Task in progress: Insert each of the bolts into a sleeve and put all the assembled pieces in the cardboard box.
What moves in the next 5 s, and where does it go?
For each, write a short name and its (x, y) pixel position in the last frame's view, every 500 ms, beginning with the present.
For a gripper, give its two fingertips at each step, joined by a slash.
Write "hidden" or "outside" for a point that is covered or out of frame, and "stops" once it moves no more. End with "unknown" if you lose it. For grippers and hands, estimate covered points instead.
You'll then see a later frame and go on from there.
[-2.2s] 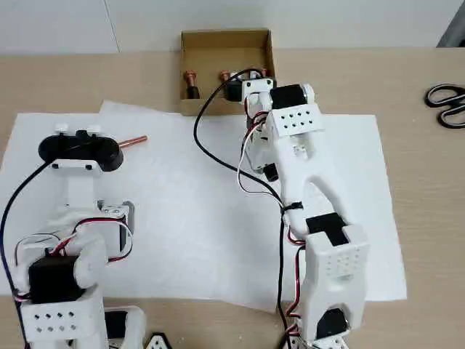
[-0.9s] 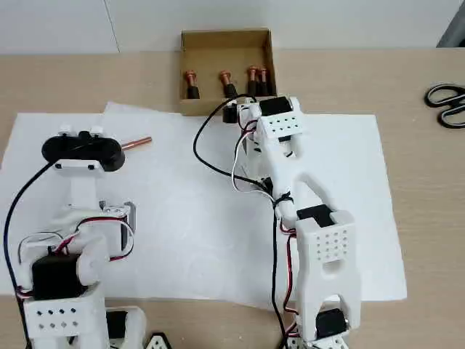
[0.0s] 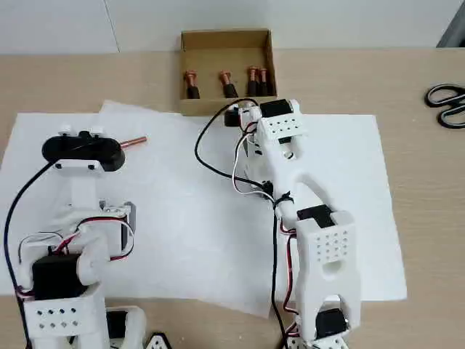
copper bolt: (124, 145) (123, 145) (123, 145) (123, 145) (123, 145) (123, 145) (121, 137) (121, 136) (121, 136) (121, 137) (128, 149)
black sleeve: (267, 182) (267, 163) stops
left gripper: (101, 202)/(131, 203) (101, 199)/(131, 200) (100, 155)/(129, 154) (99, 153)/(126, 141) (103, 155)/(115, 130) (106, 158)/(113, 132) (109, 150)/(113, 130) (105, 142)/(111, 123) (105, 143)/(109, 126) (107, 145)/(109, 133) (112, 152)/(115, 142)
right gripper: (258, 178)/(272, 174) (258, 160)/(272, 156) stops

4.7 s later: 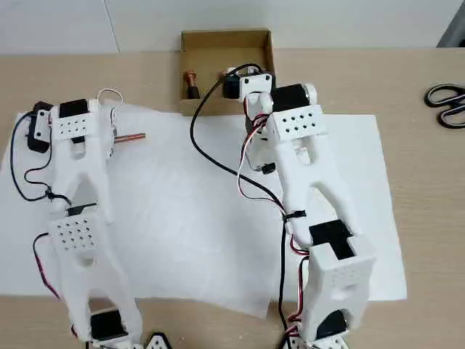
copper bolt: (121, 138) (132, 156) (135, 160) (138, 163) (140, 173) (143, 186) (146, 191) (146, 191) (146, 192) (145, 198) (146, 197)
white paper sheet: (179, 206) (185, 213) (185, 213) (185, 214) (185, 214) (185, 214) (185, 214) (185, 214) (184, 215) (184, 219) (184, 220)
left gripper: (108, 145)/(110, 135) (115, 156)/(118, 146) (124, 154)/(130, 149) (132, 151)/(142, 152) (137, 159)/(148, 160) (139, 172)/(150, 173) (144, 176)/(154, 178) (145, 177)/(155, 179) (144, 177)/(155, 180) (143, 182)/(157, 185) (142, 177)/(159, 182)

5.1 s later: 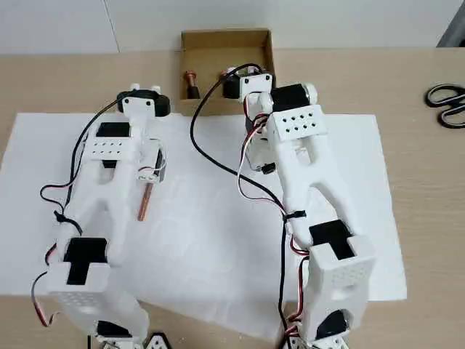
copper bolt: (147, 197) (147, 197) (147, 197) (147, 197) (137, 176) (124, 177) (106, 159) (139, 139) (169, 124) (184, 127) (199, 131)
black sleeve: (267, 163) (267, 163) (267, 163) (267, 163) (267, 159) (272, 118) (294, 148) (279, 168) (265, 185) (254, 192) (243, 199)
left gripper: (142, 176)/(160, 180) (142, 178)/(160, 182) (145, 184)/(156, 187) (145, 184)/(155, 186) (134, 162)/(144, 164) (116, 159)/(129, 159) (98, 150)/(113, 146) (132, 131)/(147, 129) (161, 117)/(178, 116) (176, 121)/(193, 120) (191, 125)/(208, 125)
right gripper: (258, 160)/(272, 156) (258, 160)/(272, 156) (258, 160)/(272, 156) (258, 160)/(272, 156) (259, 156)/(273, 152) (262, 121)/(280, 116) (283, 156)/(303, 148) (270, 175)/(288, 167) (257, 192)/(275, 182) (246, 198)/(263, 189) (235, 204)/(252, 196)

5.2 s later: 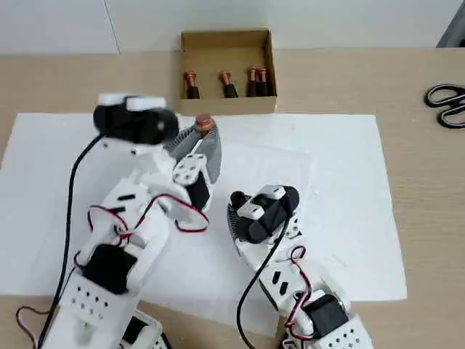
copper bolt: (205, 132) (217, 144) (226, 155) (227, 165) (226, 179) (225, 186) (225, 189) (225, 194) (228, 201) (231, 204) hidden
black sleeve: (239, 201) (240, 203) (240, 204) (236, 207) (234, 209) (232, 210) (231, 211) (230, 212) (231, 212) (232, 212) hidden
left gripper: (197, 127)/(214, 127) (209, 139)/(225, 139) (218, 151)/(235, 152) (219, 161)/(236, 162) (218, 176)/(235, 177) (217, 183)/(234, 184) (217, 186)/(234, 187) (217, 190)/(234, 193) (213, 196)/(236, 203) (178, 189)/(211, 200) (149, 186)/(185, 196)
right gripper: (230, 207)/(247, 199) (231, 208)/(248, 200) (231, 209)/(248, 202) (228, 211)/(244, 204) (226, 212)/(242, 205) (224, 213)/(240, 206) (223, 214)/(239, 207) (222, 214)/(238, 207) (222, 213)/(239, 207) (223, 212)/(240, 206) (227, 178)/(243, 173)

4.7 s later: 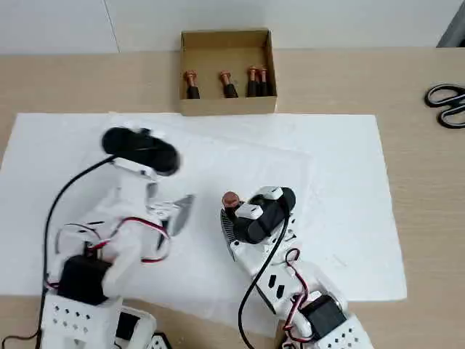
copper bolt: (231, 204) hidden hidden hidden hidden hidden (230, 80) stops
black sleeve: (232, 212) hidden hidden hidden hidden hidden (235, 88) stops
left gripper: (157, 183)/(193, 195) (144, 187)/(180, 197) (130, 191)/(166, 198) (122, 195)/(158, 200) (123, 198)/(159, 203) (123, 199)/(159, 205) (122, 194)/(158, 200) (112, 188)/(153, 194) (98, 195)/(144, 200) (83, 214)/(133, 217) (100, 194)/(143, 196)
right gripper: (223, 212)/(240, 206) (229, 156)/(246, 150) (235, 100)/(252, 95) (238, 70)/(254, 65) (235, 76)/(251, 72) (236, 77)/(253, 72) (247, 54)/(273, 47) (274, 6)/(311, 0) (318, 42)/(374, 29) (365, 156)/(415, 141) (310, 176)/(347, 167)

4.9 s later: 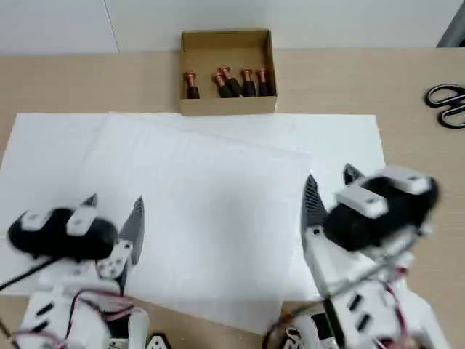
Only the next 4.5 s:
left gripper: (96, 193)/(141, 196) (115, 197)/(153, 200) (131, 200)/(164, 204) (132, 203)/(165, 207) (134, 207)/(166, 211) stops
right gripper: (310, 174)/(347, 164) (308, 187)/(347, 182) (306, 198)/(347, 198) (306, 204)/(344, 205) (305, 210)/(341, 212) stops

